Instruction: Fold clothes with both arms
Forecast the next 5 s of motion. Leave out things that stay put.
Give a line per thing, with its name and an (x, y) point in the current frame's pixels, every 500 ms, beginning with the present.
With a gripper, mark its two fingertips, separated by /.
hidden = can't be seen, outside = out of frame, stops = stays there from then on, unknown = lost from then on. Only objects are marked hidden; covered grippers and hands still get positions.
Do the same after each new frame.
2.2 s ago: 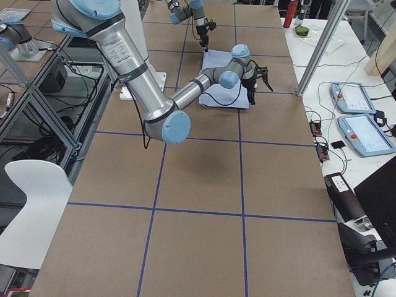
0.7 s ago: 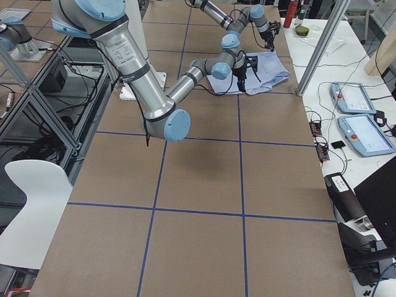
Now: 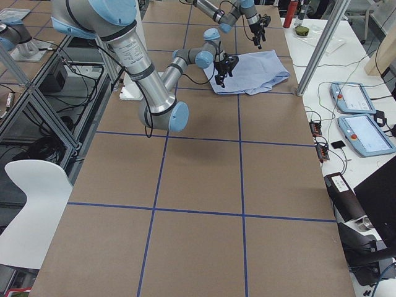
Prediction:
robot's left gripper: (264, 42)/(260, 49) (264, 42)/(260, 49) (264, 41)/(260, 49) (263, 41)/(259, 48) (263, 41)/(259, 49) (263, 41)/(259, 49) (263, 41)/(259, 49) (263, 41)/(259, 49) (261, 41)/(257, 48) (236, 44)/(232, 47) (211, 52)/(208, 55)
robot's right gripper: (230, 77)/(223, 87) (223, 82)/(215, 91) (225, 85)/(218, 93) (225, 86)/(218, 94) (225, 86)/(218, 95) (223, 87)/(216, 95) (222, 88)/(217, 93) (220, 88)/(219, 90) (221, 85)/(221, 86) stops

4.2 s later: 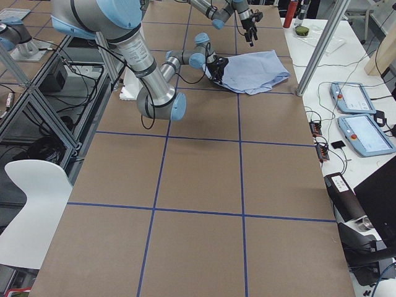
light blue shirt: (247, 72) (247, 72) (247, 72) (247, 72) (247, 72) (247, 72) (247, 72) (239, 75) (227, 80) (215, 86) (218, 88)
robot's left gripper: (256, 41)/(252, 47) (225, 45)/(222, 48) (207, 56)/(206, 59) (207, 65)/(208, 68) (206, 67)/(207, 69) (205, 67)/(206, 69) (205, 66)/(205, 66) (199, 57)/(199, 57) (191, 47)/(191, 47) (189, 46)/(189, 46) (209, 54)/(209, 54)
robot's right gripper: (222, 84)/(221, 84) (222, 83)/(222, 84) (223, 84)/(222, 84) (223, 83)/(222, 83) (223, 83)/(223, 83) (224, 83)/(223, 83) (224, 83)/(223, 84) (211, 82)/(211, 83) (186, 70)/(186, 70) (189, 73)/(189, 73) (212, 78)/(212, 78)

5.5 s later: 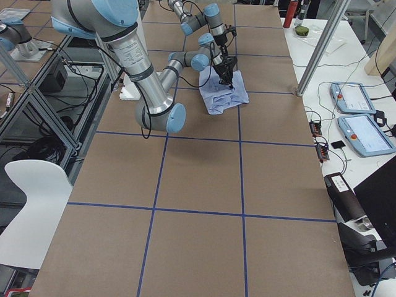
robot's left gripper: (228, 63)/(228, 63) (236, 69)/(236, 69) (241, 65)/(241, 67) (249, 47)/(246, 54) (255, 21)/(249, 28) outside/(245, 3) outside outside outside outside outside
robot's right gripper: (233, 87)/(232, 88) (239, 93)/(239, 93) (244, 89)/(243, 92) (253, 81)/(250, 91) (257, 94)/(257, 107) (248, 131)/(253, 147) (213, 175)/(216, 196) (198, 187)/(199, 208) stops

